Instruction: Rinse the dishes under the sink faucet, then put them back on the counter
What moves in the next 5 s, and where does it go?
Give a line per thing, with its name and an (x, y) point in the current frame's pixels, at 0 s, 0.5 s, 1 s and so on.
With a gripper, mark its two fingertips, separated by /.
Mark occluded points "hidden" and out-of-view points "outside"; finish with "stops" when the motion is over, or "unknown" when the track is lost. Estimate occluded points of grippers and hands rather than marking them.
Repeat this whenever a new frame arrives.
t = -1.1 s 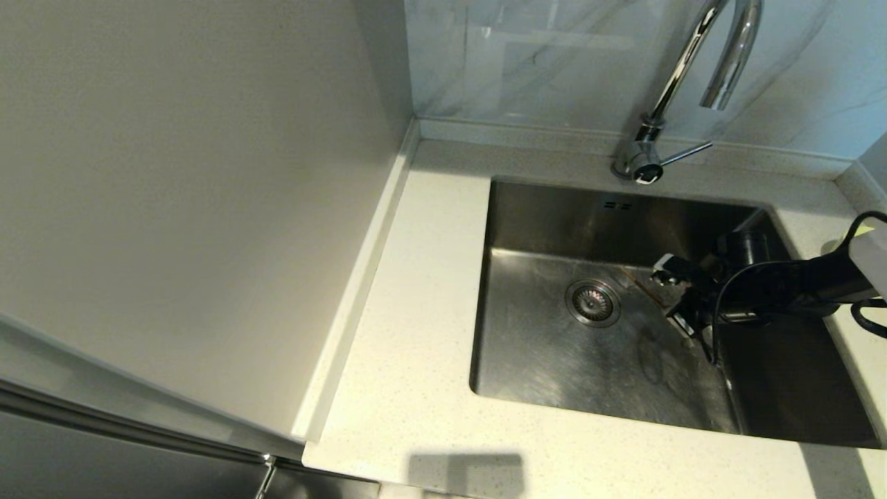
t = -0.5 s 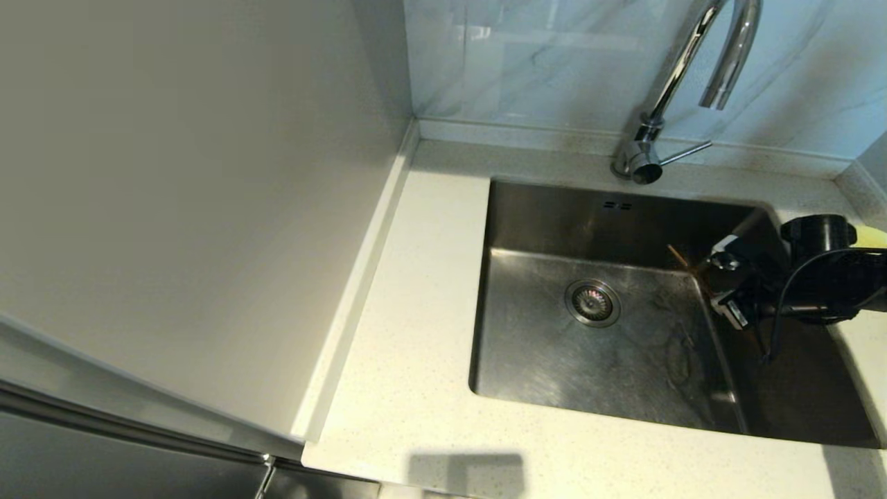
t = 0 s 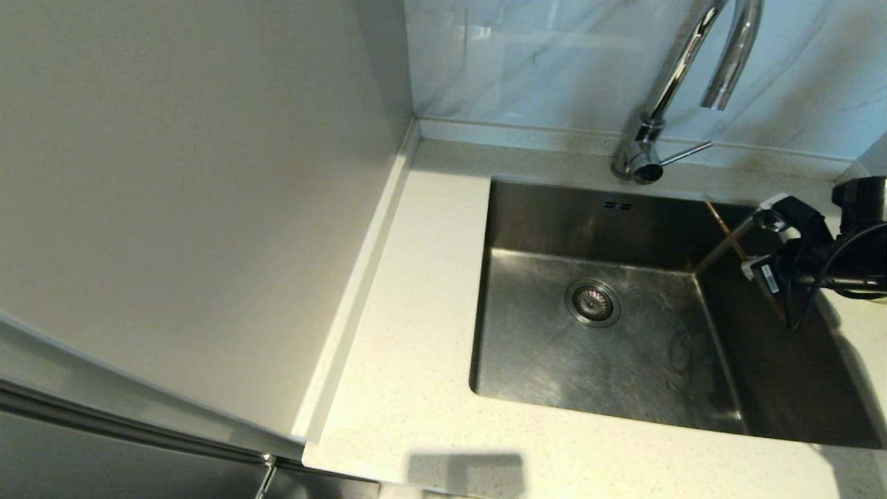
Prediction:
brown wooden chopstick: (743, 258) (790, 212) (868, 171) (882, 160) (882, 209) (882, 243) hidden hidden hidden hidden hidden
robot's right gripper: (746, 267)/(749, 266) (786, 221)/(789, 220) (871, 173)/(874, 172) outside outside outside outside outside outside outside outside

